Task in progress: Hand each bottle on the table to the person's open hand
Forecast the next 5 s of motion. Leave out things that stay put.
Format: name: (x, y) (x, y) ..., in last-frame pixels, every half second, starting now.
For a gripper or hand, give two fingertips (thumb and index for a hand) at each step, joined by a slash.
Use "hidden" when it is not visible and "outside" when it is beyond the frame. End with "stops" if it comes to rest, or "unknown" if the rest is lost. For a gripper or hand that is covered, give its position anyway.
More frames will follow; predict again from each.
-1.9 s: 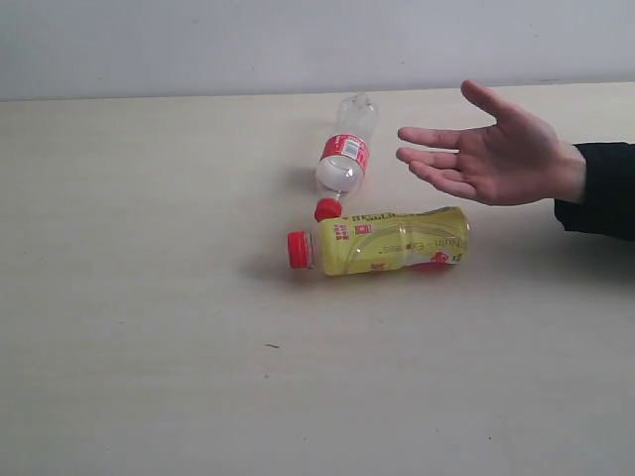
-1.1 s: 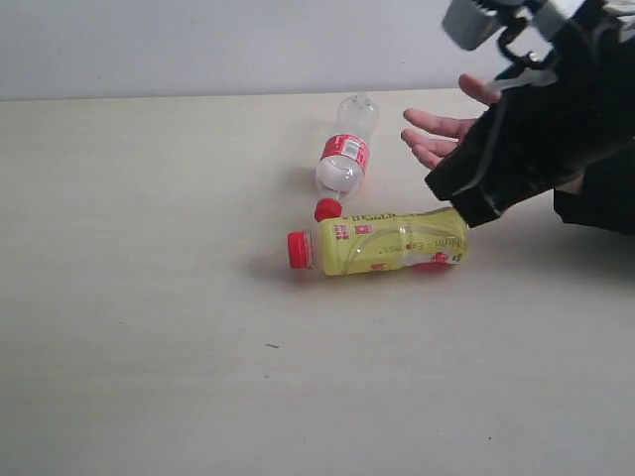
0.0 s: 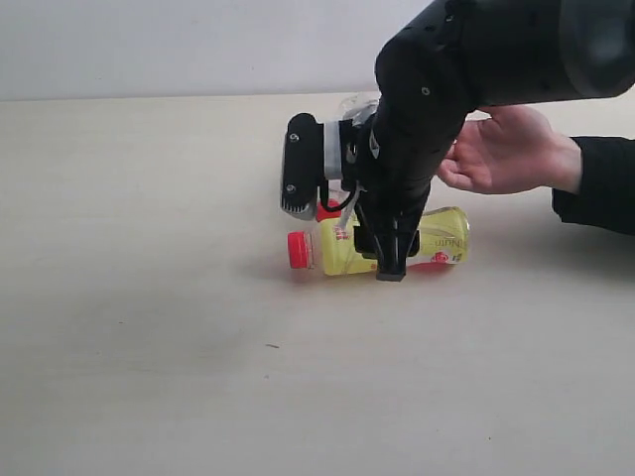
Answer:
yellow bottle with red cap: (382, 244) (382, 244) (383, 246) (384, 248) (385, 249) (394, 240) (462, 192) (514, 155) (506, 162) (498, 168) (491, 174)
person's hand: (469, 83)/(413, 120) (469, 84)/(411, 123) (470, 85)/(411, 124) (470, 86)/(412, 126) (470, 88)/(412, 127) (471, 90)/(410, 130) (473, 100)/(405, 139) (475, 108)/(401, 147) (481, 115)/(402, 148) (487, 122)/(403, 150) (490, 127)/(405, 150)
robot's right gripper: (370, 253)/(370, 191) (360, 266)/(357, 202) (364, 281)/(362, 218) (362, 281)/(359, 219) (363, 282)/(360, 232) (355, 268)/(359, 216) (353, 209)/(392, 162) (481, 129)/(554, 88) (534, 118)/(608, 101) (445, 140)/(502, 127) (445, 166)/(498, 154)

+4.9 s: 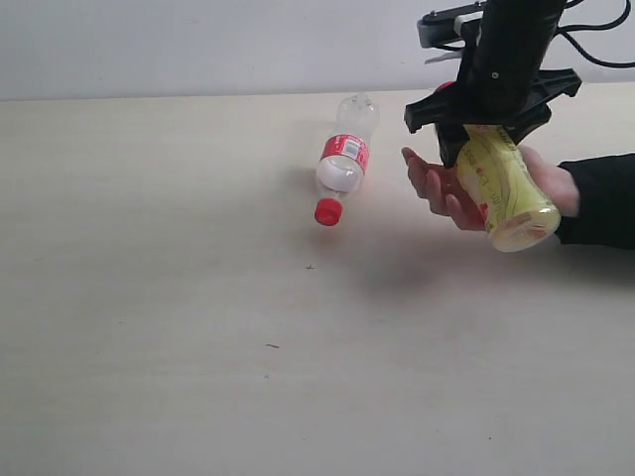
yellow bottle with red cap: (492, 174) (488, 175) (483, 177) (474, 178) (472, 162) (605, 52) hidden hidden hidden hidden hidden
person's hand: (491, 127)/(404, 151) (488, 129)/(408, 146) (484, 131)/(412, 141) (470, 133)/(413, 141) (466, 117)/(417, 126) (586, 21)/(548, 29) outside outside outside outside outside
robot's right gripper: (446, 164)/(500, 151) (442, 164)/(495, 152) (435, 166)/(503, 150) (444, 123)/(518, 106) (507, 72)/(536, 67) (615, 110)/(616, 110) outside outside outside outside outside

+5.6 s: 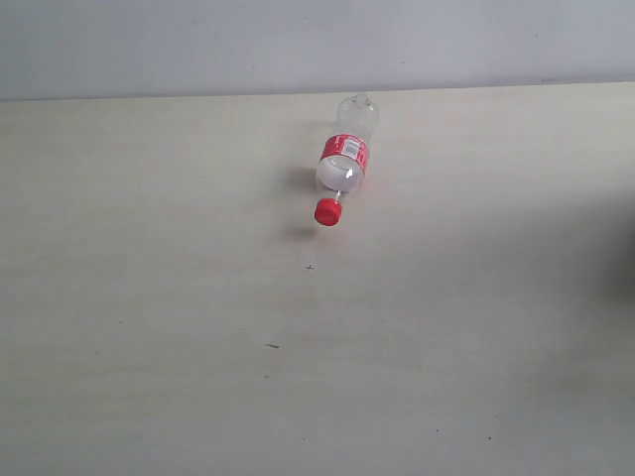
person's hand: outside outside (470, 78)/(392, 143) (466, 85)/(389, 160) (465, 87)/(387, 165) (464, 90)/(387, 166) (463, 92)/(387, 168) (463, 92)/(388, 169) stops
robot's left gripper: outside outside outside outside outside (259, 73)/(279, 77) (299, 122)/(353, 127) (314, 131)/(373, 135) (327, 149)/(384, 155) (326, 167)/(382, 174) (329, 166)/(384, 173)

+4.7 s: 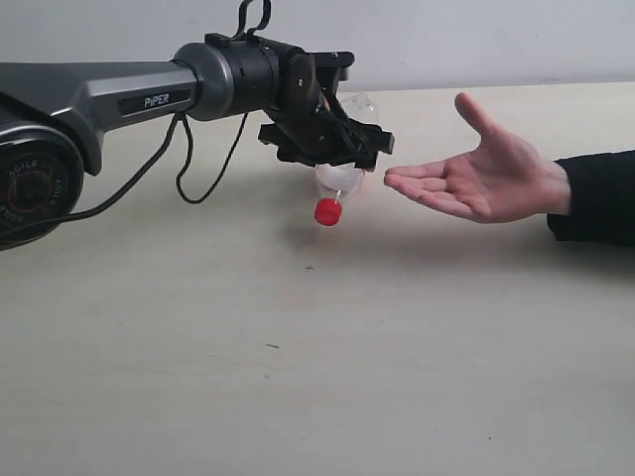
clear bottle with red label: (346, 155) (346, 155) (342, 143) (338, 45) (365, 71) (457, 121) (473, 138) (488, 154) (502, 176) (501, 188) (497, 189)
person's hand: (460, 96)/(387, 172) (460, 96)/(387, 172) (458, 99)/(387, 174) (457, 102)/(386, 170) (460, 103)/(387, 170) (460, 104)/(387, 171) (465, 106)/(392, 172) (469, 108)/(397, 174) (474, 112)/(404, 176) (477, 123)/(416, 181) (478, 132)/(425, 184)
robot's left gripper: (329, 162)/(385, 169) (332, 164)/(384, 171) (333, 152)/(372, 158) (327, 58)/(379, 64) (349, 87)/(423, 84) (431, 118)/(526, 93) (477, 172)/(562, 155) (478, 168)/(548, 151) (493, 201)/(557, 186) (485, 208)/(591, 183) (483, 209)/(599, 183)

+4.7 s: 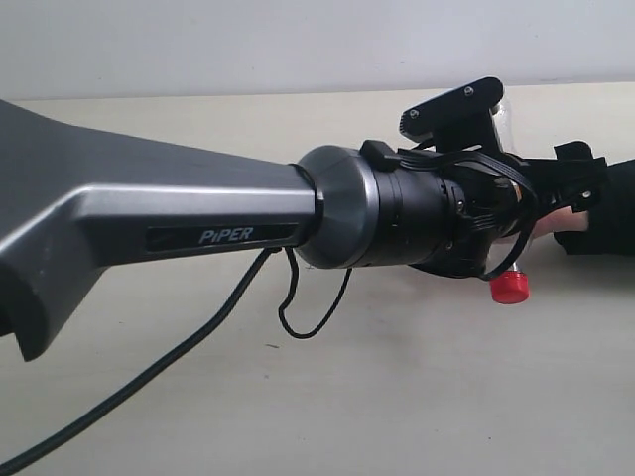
clear bottle with red label: (498, 190) (497, 187) (518, 183) (514, 190) (508, 194) (503, 194) hidden hidden hidden hidden hidden
person's hand: (478, 129)/(422, 183) (478, 134)/(427, 184) (486, 134)/(432, 183) (489, 138)/(435, 185) (492, 144)/(439, 186) (494, 149)/(442, 186) outside outside outside outside outside
robot's left gripper: (482, 209)/(598, 182) (483, 209)/(599, 183) (504, 196)/(579, 178) (493, 195)/(599, 169) (490, 186)/(599, 165) (472, 156)/(588, 135) (309, 17)/(342, 22) (177, 118)/(178, 118) (145, 180)/(146, 180) outside outside

